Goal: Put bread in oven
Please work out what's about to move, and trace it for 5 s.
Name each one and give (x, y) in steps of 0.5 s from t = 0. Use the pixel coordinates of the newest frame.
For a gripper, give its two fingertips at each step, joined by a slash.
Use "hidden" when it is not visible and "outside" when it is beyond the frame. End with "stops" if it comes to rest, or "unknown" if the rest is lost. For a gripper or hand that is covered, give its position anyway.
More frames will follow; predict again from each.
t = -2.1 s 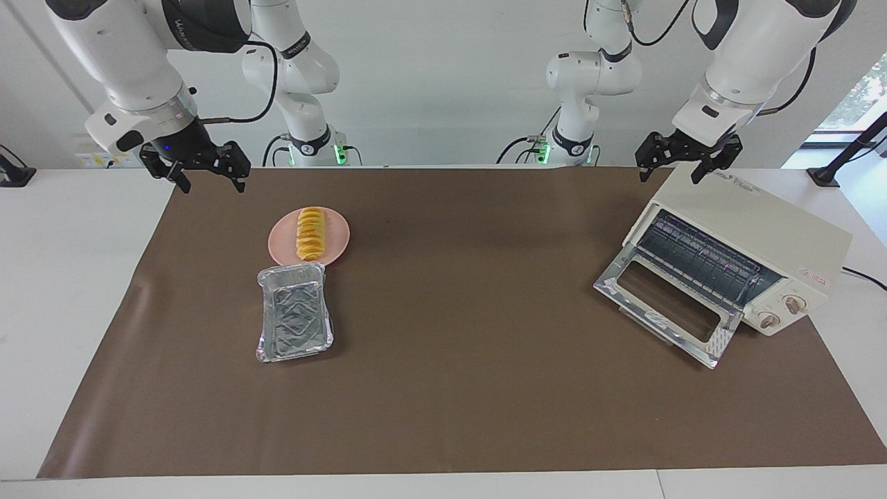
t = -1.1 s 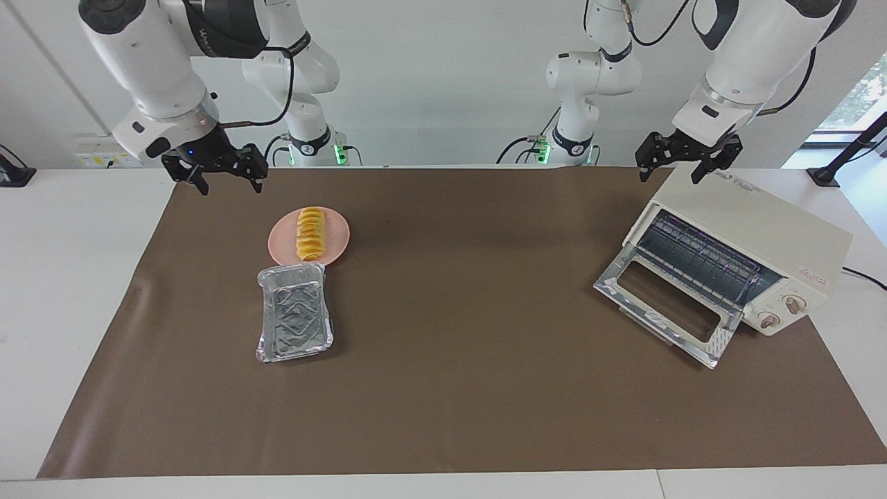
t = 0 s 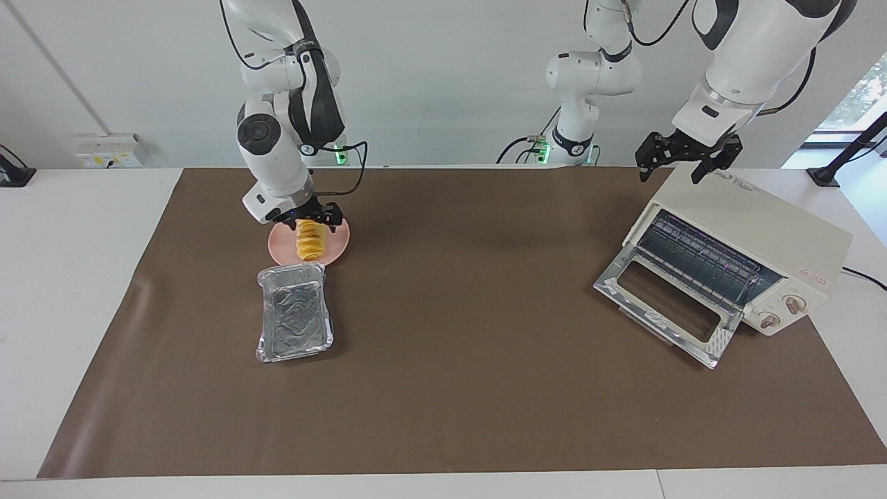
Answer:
yellow ridged bread: (310, 233) (310, 234) (310, 235) (305, 232) (275, 243) (269, 291) (294, 313) (298, 321) stops
robot's right gripper: (295, 228)/(332, 230) (293, 232)/(327, 235) (300, 231)/(325, 234) (304, 223)/(313, 223) (275, 229)/(281, 229) (266, 281)/(272, 280) (294, 303)/(299, 302) (288, 310)/(308, 307) (270, 311)/(308, 306) (236, 312)/(275, 308) (238, 311)/(270, 309)

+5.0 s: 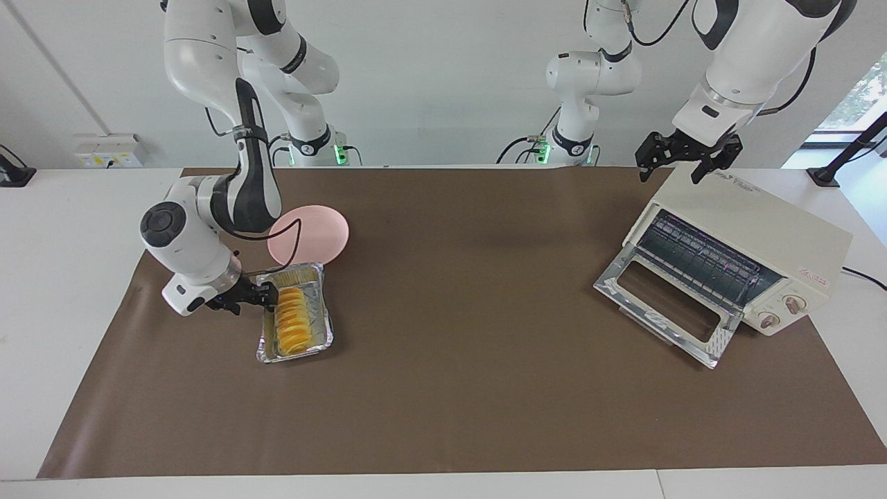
yellow ridged bread: (292, 320) (302, 324) (311, 327) (335, 326) (420, 305) (468, 296) (474, 301) stops
aluminium foil tray: (294, 313) (304, 316) (315, 318) (340, 316) (426, 295) (475, 287) (479, 292) stops
robot's left gripper: (646, 178)/(695, 179) (646, 178)/(695, 179) (646, 178)/(695, 179) (646, 178)/(695, 179) (646, 178)/(695, 179) (646, 178)/(695, 179) (646, 178)/(695, 179) (646, 178)/(695, 179) (646, 178)/(694, 179) (632, 181)/(681, 184) (523, 249)/(570, 250)
robot's right gripper: (239, 311)/(270, 309) (251, 310)/(265, 309) (260, 310)/(261, 310) (314, 309)/(315, 309) (401, 284)/(402, 284) (451, 278)/(452, 278) (451, 284)/(453, 284) (427, 279)/(459, 280) (310, 248)/(353, 249) (215, 205)/(263, 205) (203, 194)/(251, 196)

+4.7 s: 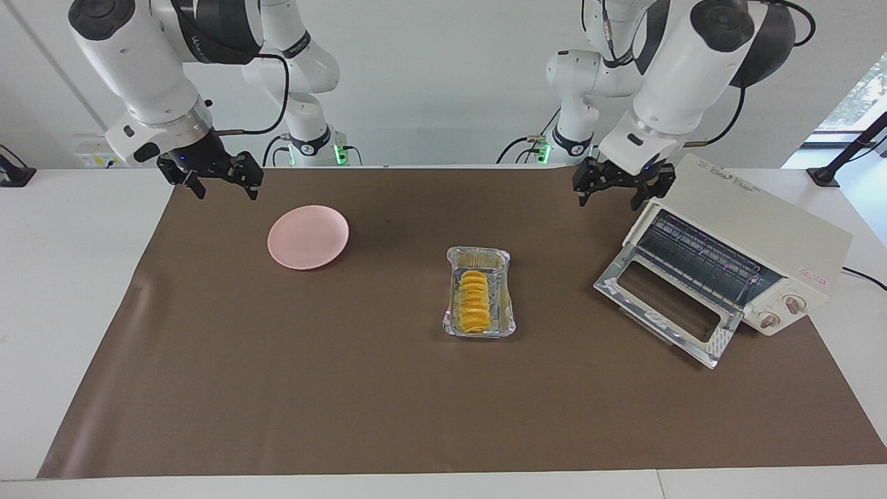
yellow ridged bread: (474, 301) (474, 301) (474, 301) (474, 301) (474, 301) (474, 301) (472, 302) (493, 296) (578, 293) (667, 291) (696, 294)
aluminium foil tray: (480, 292) (480, 292) (480, 292) (480, 292) (480, 292) (480, 292) (478, 294) (500, 288) (575, 284) (663, 283) (692, 281)
robot's left gripper: (587, 202)/(635, 205) (466, 268)/(511, 268) (436, 286)/(475, 285) (435, 281)/(463, 280) (436, 278)/(456, 277) (438, 280)/(453, 280) (445, 283)/(447, 283) (461, 280)/(462, 280) (533, 286)/(534, 285) (624, 299)/(624, 298) (656, 297)/(656, 296)

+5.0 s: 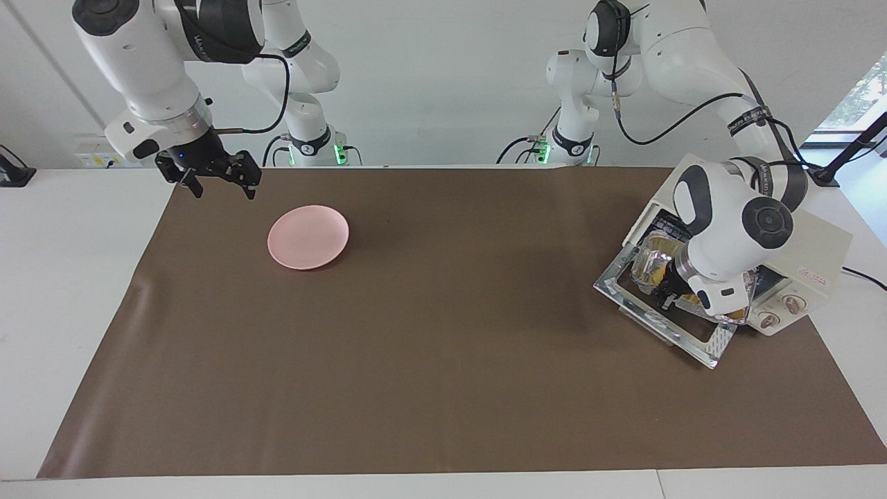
yellow ridged bread: (697, 294) (704, 289) (708, 280) (707, 275) stops
aluminium foil tray: (693, 281) (700, 275) (706, 268) (709, 267) stops
robot's left gripper: (657, 296)/(657, 296) (661, 288)/(661, 287) (668, 274)/(669, 273) (667, 268)/(667, 267) (666, 268)/(666, 268) (667, 268)/(668, 267) (671, 271)/(676, 265) (663, 282)/(686, 254) (669, 286)/(698, 261) (677, 266)/(717, 248) (677, 207)/(723, 199)

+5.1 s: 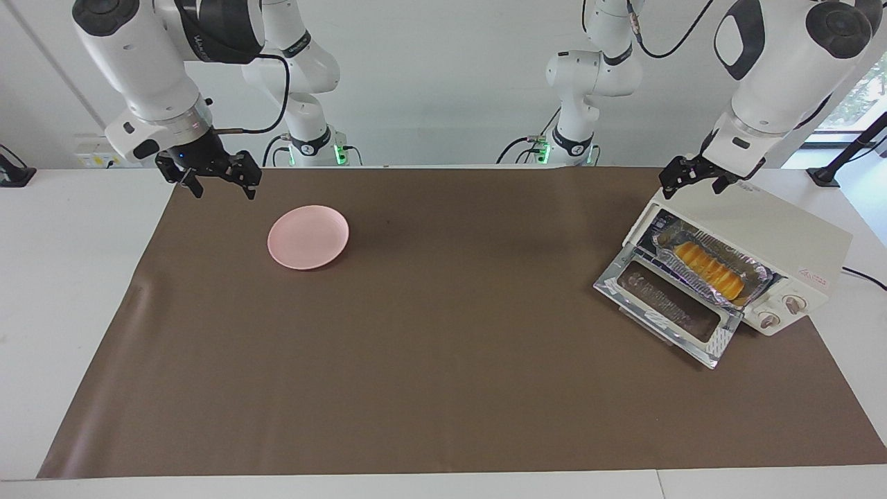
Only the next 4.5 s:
robot's left gripper: (669, 195)/(715, 189) (652, 197)/(696, 196) (653, 197)/(697, 196) (654, 191)/(699, 191) (655, 191)/(700, 191) stops

